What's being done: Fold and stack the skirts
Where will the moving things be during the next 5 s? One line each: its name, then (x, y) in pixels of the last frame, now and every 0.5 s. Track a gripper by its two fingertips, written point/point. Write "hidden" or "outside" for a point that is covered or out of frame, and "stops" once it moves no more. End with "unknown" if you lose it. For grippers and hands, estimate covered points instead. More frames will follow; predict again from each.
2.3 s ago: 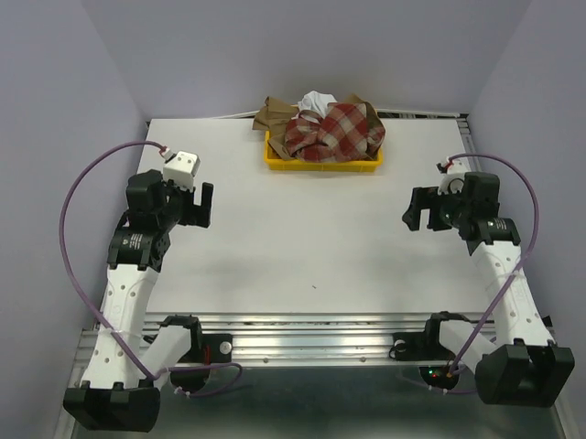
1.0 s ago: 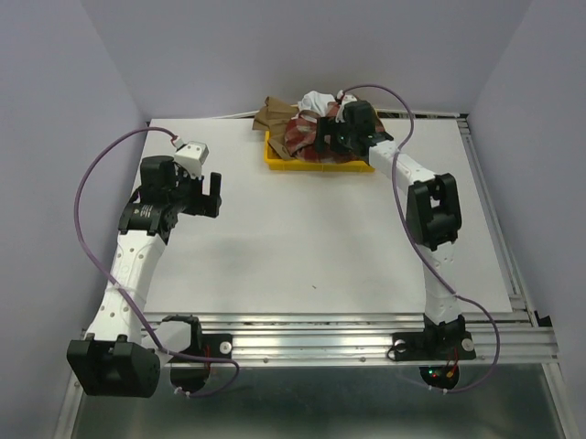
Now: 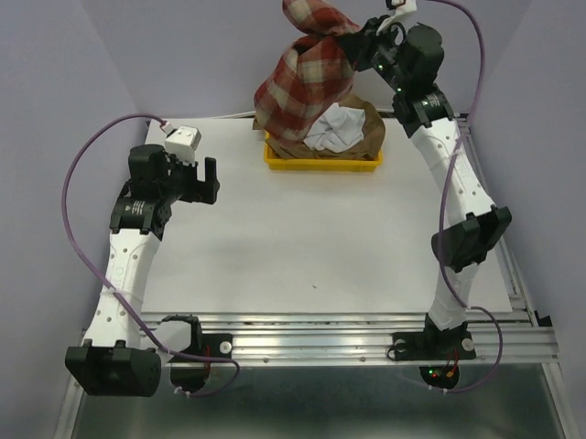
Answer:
red plaid skirt: (306, 73) (331, 145) (328, 242) (325, 240) (325, 240) (325, 240) (325, 240) (325, 240) (324, 239) (322, 234) (312, 229)
robot's left gripper: (186, 177)/(218, 184) (191, 168)/(221, 179) (200, 187)/(226, 208) (266, 220)/(274, 250) (339, 284)/(329, 312) (361, 287)/(356, 306) (357, 277)/(355, 294) (364, 266)/(362, 284) (360, 278)/(357, 294) (350, 268)/(350, 268) (272, 218)/(272, 218)
robot's right gripper: (340, 34)/(340, 34) (358, 94)/(358, 94) (309, 205)/(313, 202) (331, 167)/(348, 160) (357, 218)/(370, 213) (359, 223)/(365, 221) (358, 223)/(365, 221) (358, 223)/(364, 221) (359, 223)/(365, 221) (362, 224)/(362, 224) (368, 229)/(368, 229)

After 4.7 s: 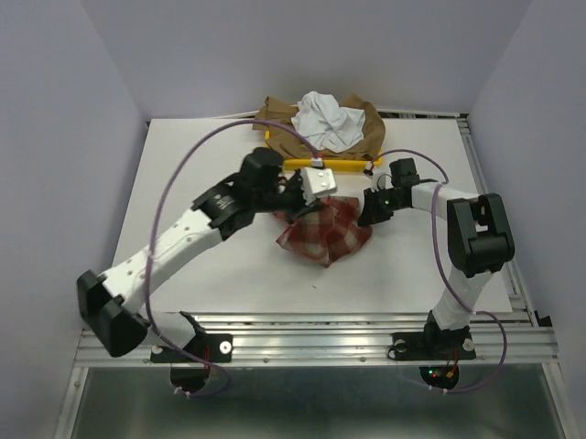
red plaid skirt: (320, 225) (307, 231) (295, 243) (293, 237) (293, 234) (292, 231) (299, 179) (299, 162) (297, 189) (285, 213) (268, 231)
robot's left gripper: (324, 208)/(324, 208) (243, 225)/(243, 225) (223, 225)/(223, 225) (226, 203)/(226, 203) (225, 199)/(225, 199) (224, 198)/(224, 198) (201, 156)/(201, 156) (199, 153)/(199, 153) (183, 165)/(183, 165) (192, 163)/(198, 164) (189, 184)/(203, 202)
robot's right gripper: (363, 224)/(363, 224) (374, 240)/(374, 240) (353, 269)/(353, 267) (345, 189)/(354, 184) (334, 187)/(342, 186) (327, 192)/(327, 192) (388, 108)/(388, 108) (408, 109)/(408, 109) (429, 100)/(429, 100) (336, 163)/(352, 154) (364, 210)/(376, 195)

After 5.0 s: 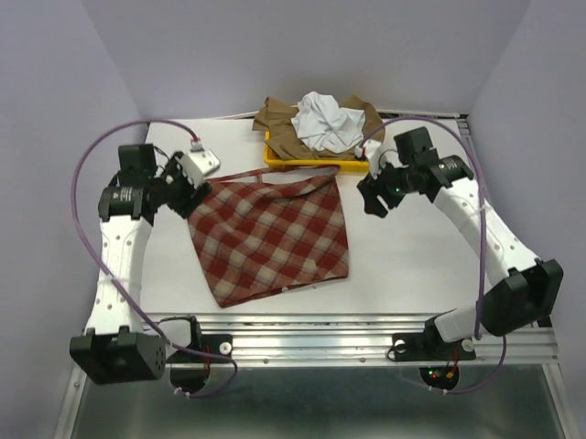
red plaid skirt: (268, 231) (268, 231) (268, 231) (268, 231) (268, 231) (268, 231) (271, 224) (286, 201) (301, 203) (316, 232) (305, 260)
robot's left gripper: (189, 185)/(203, 203) (217, 279)/(214, 295) (219, 273)/(213, 289) (224, 284)/(215, 295) (222, 293)/(211, 301) (220, 294)/(210, 300) (232, 274)/(232, 274) (225, 199)/(225, 199) (221, 151)/(221, 151) (219, 205)/(219, 205) (225, 188)/(225, 188)
robot's right gripper: (364, 210)/(375, 195) (364, 269)/(363, 247) (356, 278)/(346, 264) (345, 279)/(336, 269) (335, 273)/(335, 273) (335, 268)/(335, 268) (338, 259)/(338, 259) (365, 201)/(365, 201) (385, 148)/(385, 148) (422, 162)/(422, 162) (390, 182)/(390, 182)

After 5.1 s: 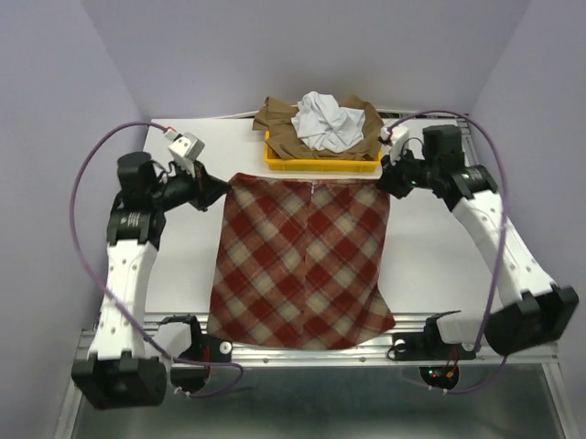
red plaid skirt: (302, 265) (308, 256) (323, 259) (317, 264) (311, 262) (314, 260) (318, 262) (309, 254) stops
robot's left gripper: (228, 184)/(228, 184) (245, 163)/(250, 165) (234, 177)/(248, 185) (258, 240)/(262, 242) (273, 198)/(277, 200) (271, 177)/(280, 184) (262, 228)/(269, 232) (262, 201)/(269, 207) (261, 206)/(269, 213) (262, 213)/(270, 219) (262, 217)/(270, 223)
robot's right gripper: (382, 182)/(382, 182) (375, 194)/(375, 194) (406, 229)/(406, 229) (382, 263)/(382, 263) (376, 273)/(384, 261) (373, 257)/(378, 250) (399, 286)/(401, 282) (380, 256)/(385, 247) (373, 255)/(384, 248) (371, 264)/(381, 259) (373, 267)/(384, 262)

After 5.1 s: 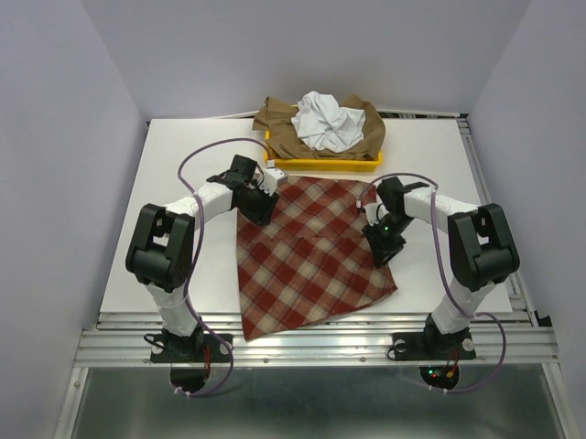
red plaid skirt: (309, 254) (311, 254) (310, 258) (310, 261) (306, 277) (307, 281) (307, 281) (307, 280) (306, 278) stops
robot's left gripper: (262, 216)/(270, 223) (261, 219)/(267, 224) (262, 210)/(269, 216) (259, 223)/(264, 229) (251, 252)/(254, 260) (246, 174)/(251, 186) (246, 181)/(251, 191) (248, 191)/(252, 200) (247, 191)/(247, 191) (243, 186)/(245, 191) (234, 189)/(237, 195)
robot's right gripper: (377, 266)/(381, 265) (388, 256)/(388, 256) (382, 248)/(391, 241) (369, 259)/(373, 255) (362, 272)/(367, 259) (367, 204)/(374, 195) (366, 212)/(370, 204) (367, 211)/(369, 207) (370, 207)/(370, 206) (367, 196)/(374, 189) (361, 209)/(367, 205)

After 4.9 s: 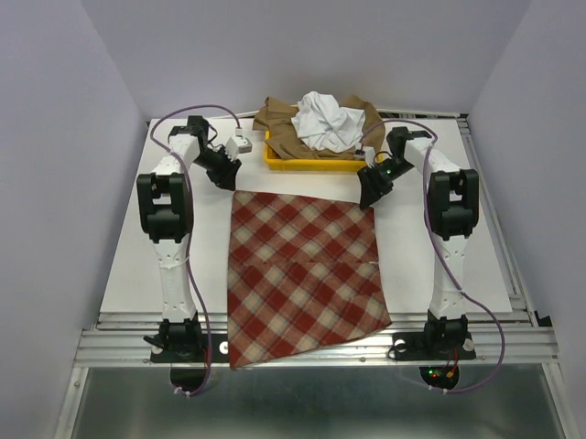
red plaid skirt: (304, 275) (304, 275) (304, 275) (304, 275) (304, 275) (305, 273) (309, 259) (308, 219) (311, 205) (313, 219) (316, 223)
robot's left gripper: (233, 184)/(237, 190) (239, 191)/(242, 195) (234, 187)/(238, 190) (235, 185)/(239, 189) (236, 190)/(239, 194) (239, 194)/(240, 194) (236, 181)/(236, 181) (230, 143)/(230, 143) (229, 148)/(229, 148) (239, 191)/(239, 191) (242, 230)/(242, 230)
robot's right gripper: (361, 209)/(368, 204) (363, 209)/(369, 209) (362, 214)/(367, 216) (362, 216)/(366, 217) (364, 216)/(366, 217) (365, 215)/(365, 215) (370, 197)/(370, 197) (376, 164)/(376, 164) (378, 164)/(378, 164) (381, 182)/(381, 182) (383, 211)/(383, 210)

